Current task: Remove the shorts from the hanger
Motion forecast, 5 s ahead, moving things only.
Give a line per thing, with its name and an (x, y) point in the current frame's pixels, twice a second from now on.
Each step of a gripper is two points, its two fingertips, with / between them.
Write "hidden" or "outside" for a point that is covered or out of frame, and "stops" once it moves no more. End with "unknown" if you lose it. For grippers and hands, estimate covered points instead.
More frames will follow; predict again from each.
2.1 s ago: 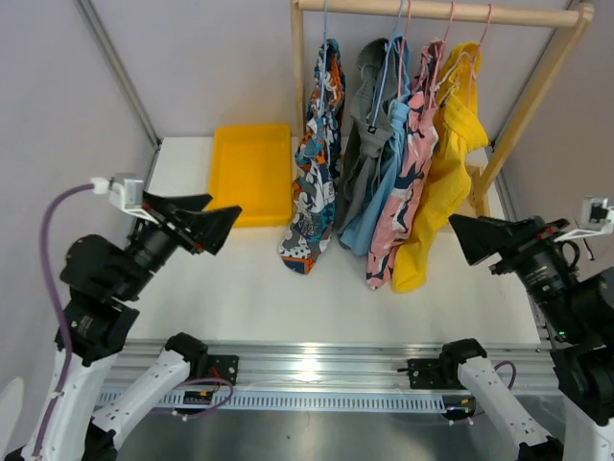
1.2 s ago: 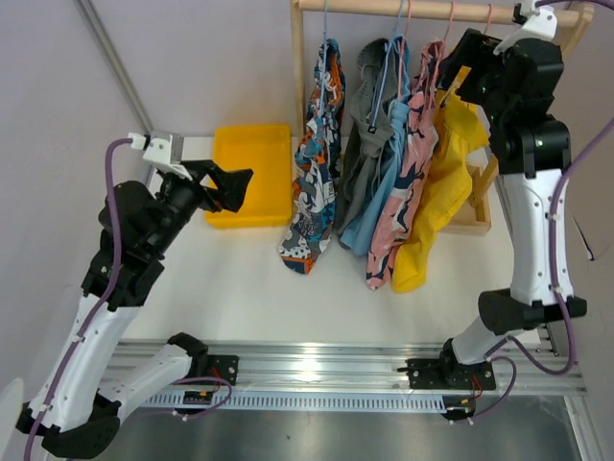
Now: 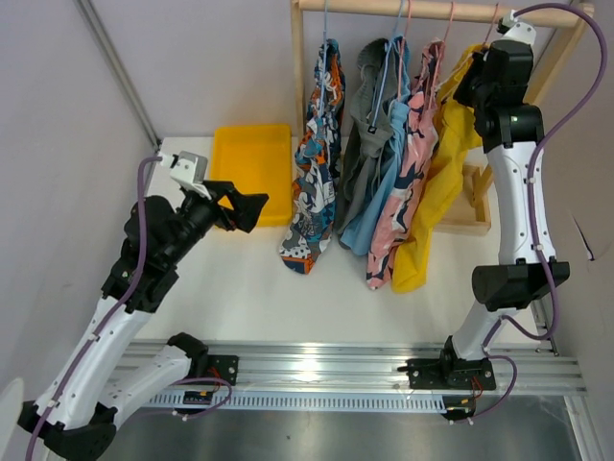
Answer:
yellow shorts: (441, 168) (448, 163) (450, 196) (439, 211) (449, 200) (453, 203) (420, 227) (419, 228) (404, 253) (321, 303) (198, 194)
pink wire hanger: (477, 77) (481, 70) (486, 100) (474, 118) (484, 108) (487, 113) (473, 138) (489, 171) (497, 168) (493, 108) (505, 87)
robot's left gripper: (234, 183)/(267, 195) (273, 197)/(304, 215) (395, 244)/(422, 282) (444, 232)/(477, 271) (451, 248)/(473, 274) (449, 279)/(449, 279) (412, 322)/(412, 322) (431, 175)/(431, 175) (396, 273)/(396, 273) (274, 227)/(274, 227) (221, 136)/(221, 136)
robot's right gripper: (465, 83)/(465, 83) (481, 61)/(481, 61) (475, 105)/(475, 105) (460, 127)/(460, 127) (474, 117)/(474, 117) (480, 118)/(480, 118) (470, 125)/(470, 125) (512, 176)/(512, 176) (478, 154)/(478, 154) (489, 91)/(489, 91) (496, 77)/(496, 77)

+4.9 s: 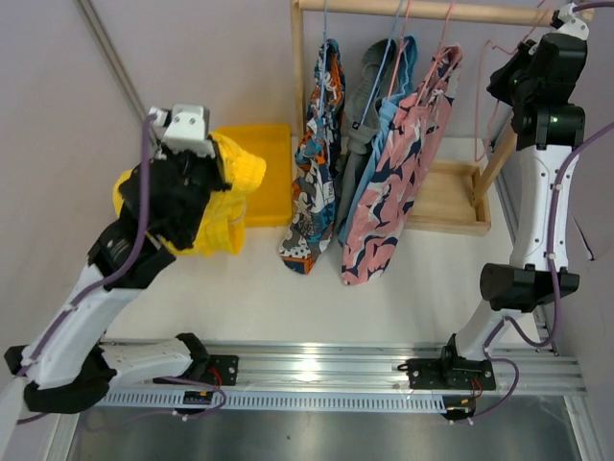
yellow shorts: (192, 197) (254, 165) (246, 163) (248, 177) (248, 183) stops
pink patterned shorts: (397, 171) (397, 171) (397, 171) (397, 171) (397, 171) (397, 173) (399, 167) (411, 168) (432, 172) (431, 201) (425, 199)
pink wire hanger: (504, 86) (513, 91) (509, 96) (508, 95) (504, 91) (513, 91) (521, 89) (524, 88) (526, 87) (511, 85) (515, 84)
pink wire hanger: (434, 73) (434, 73) (434, 73) (434, 73) (434, 73) (432, 73) (426, 65) (434, 69) (450, 81) (452, 111) (445, 113)
robot's left gripper: (219, 141)/(219, 141) (227, 69)/(227, 69) (226, 61)/(228, 61) (227, 118)/(260, 118) (183, 120)/(226, 119) (201, 151)/(240, 153) (204, 156)/(243, 158) (250, 164)/(286, 180) (356, 190)/(379, 225) (427, 207)/(447, 253) (437, 223)/(460, 265)
robot's right gripper: (496, 76)/(496, 76) (483, 89)/(506, 102) (485, 111)/(518, 131) (470, 80)/(503, 94) (419, 85)/(446, 100) (408, 79)/(434, 91) (420, 74)/(420, 74) (433, 57)/(433, 57) (459, 67)/(459, 67) (453, 109)/(453, 109) (449, 105)/(449, 105)

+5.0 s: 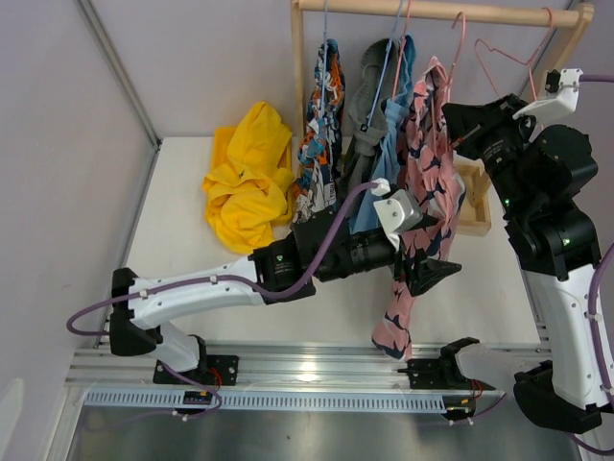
pink patterned shorts: (425, 200) (427, 192) (405, 231) (389, 292) (391, 288) (388, 297) (384, 303) (365, 307) stops
pink wire hanger: (444, 113) (451, 106) (429, 186) (421, 316) (410, 307) (409, 316) (408, 323) (394, 325) (391, 325) (391, 325) (380, 308)
robot's left gripper: (438, 222)/(460, 265) (444, 245)/(444, 245) (407, 315)/(407, 315) (401, 264)/(401, 264) (362, 272)/(362, 272) (332, 314)/(332, 314) (348, 324)/(348, 324) (301, 324)/(301, 324) stops
robot's right gripper: (448, 105)/(448, 105) (454, 106)/(454, 106) (455, 83)/(455, 83) (496, 81)/(496, 81) (411, 201)/(446, 211) (395, 280)/(424, 285) (383, 326)/(406, 326) (372, 313)/(393, 314) (359, 315)/(375, 315) (359, 320)/(367, 320) (372, 297)/(372, 297)

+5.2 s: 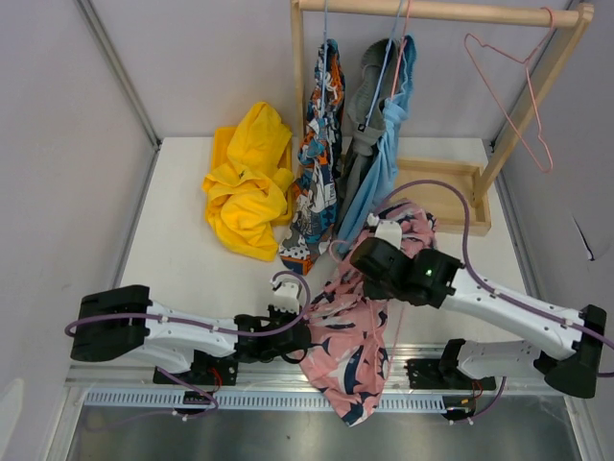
pink patterned shorts: (362, 309) (359, 311) (369, 296) (378, 279) (380, 263) (368, 249) (338, 269) (296, 284) (286, 276) (259, 235) (236, 189)
light blue shorts: (380, 158) (380, 158) (380, 158) (379, 155) (381, 151) (388, 145) (382, 151) stops
grey shorts: (366, 138) (366, 138) (366, 138) (364, 138) (362, 134) (361, 125) (360, 134) (362, 134) stops
pink wire hanger: (376, 303) (372, 288) (414, 236) (457, 179) (481, 160) (474, 198) (490, 131) (499, 95) (510, 81) (495, 74) (499, 73)
robot's left gripper: (301, 322)/(301, 322) (310, 319)/(310, 319) (303, 320)/(303, 320) (321, 304)/(321, 304) (338, 268)/(338, 268) (354, 190)/(354, 190) (303, 274)/(303, 274) (252, 236)/(252, 236) (244, 234)/(244, 234) (190, 111)/(190, 111) (212, 62)/(212, 62)
robot's right gripper: (368, 286)/(368, 286) (377, 266)/(377, 266) (419, 211)/(419, 211) (445, 138)/(445, 138) (483, 122)/(483, 122) (461, 176)/(461, 176) (493, 98)/(493, 98) (493, 72)/(493, 72) (536, 25)/(536, 25) (493, 61)/(493, 61) (476, 79)/(492, 105)

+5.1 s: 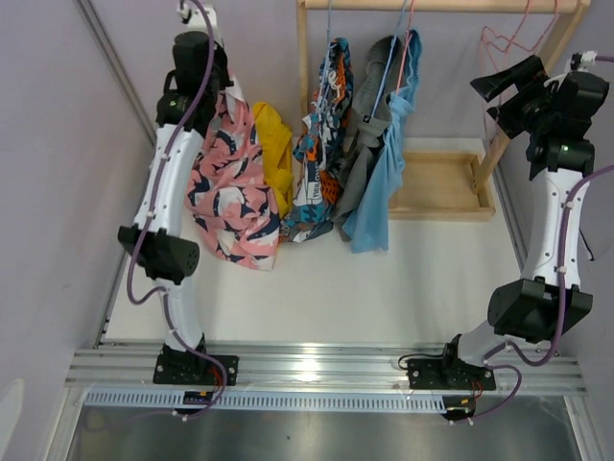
light blue shorts: (382, 156) (382, 156) (382, 156) (382, 155) (383, 155) (390, 147) (398, 143) (401, 142) (400, 142) stops
grey shorts: (365, 136) (365, 136) (365, 136) (365, 136) (366, 135) (374, 133) (383, 134) (384, 134) (384, 134) (380, 134) (377, 134)
pink wire hanger: (499, 73) (480, 75) (483, 75) (493, 75) (503, 75) (496, 74) (489, 72) (495, 71) (504, 71) stops
robot's left gripper: (216, 65)/(218, 65) (218, 107)/(252, 105) (183, 120)/(223, 118) (195, 157)/(232, 155) (197, 159)/(233, 157) (198, 162)/(234, 161) stops
robot's right gripper: (474, 82)/(490, 108) (436, 94)/(459, 111) (432, 105)/(458, 124) (382, 78)/(405, 92) (388, 71)/(398, 77) (392, 79)/(408, 88) (407, 76)/(429, 93) (419, 58)/(440, 75) (421, 49)/(430, 57) (409, 61)/(417, 68) (405, 62)/(413, 68)

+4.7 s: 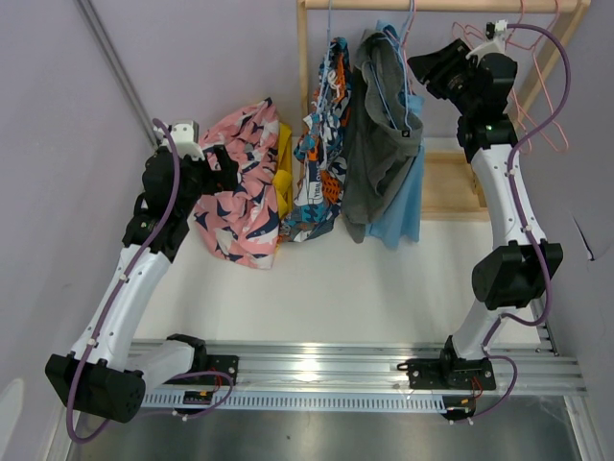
light blue shorts: (395, 142) (395, 143) (392, 145) (391, 146) (403, 146) (428, 157) (443, 173) (431, 181) (430, 181) (422, 171) (404, 178)
pink wire hanger: (506, 71) (504, 72) (501, 73) (499, 73) (500, 73) (497, 73) (492, 73) (490, 73) (489, 73) (489, 73) (496, 73)
pink wire hanger: (405, 65) (404, 65) (402, 65) (402, 64) (424, 63) (457, 71) (470, 87) (462, 107) (464, 114) (465, 106) (468, 109)
robot's left gripper: (201, 164)/(236, 163) (201, 164)/(236, 163) (201, 164)/(237, 163) (201, 164)/(237, 164) (202, 164)/(237, 164) (237, 155)/(273, 164) (359, 206)/(383, 245) (414, 245)/(433, 288) (444, 248)/(444, 248) (396, 301)/(396, 301) (382, 318)/(382, 318)
robot's right gripper: (409, 61)/(417, 68) (401, 62)/(409, 68) (402, 64)/(404, 65) (395, 65)/(400, 69) (404, 69)/(404, 69) (465, 54)/(465, 54) (457, 94)/(457, 94) (443, 110)/(443, 110) (453, 114)/(453, 114) (462, 91)/(462, 91) (469, 78)/(469, 78)

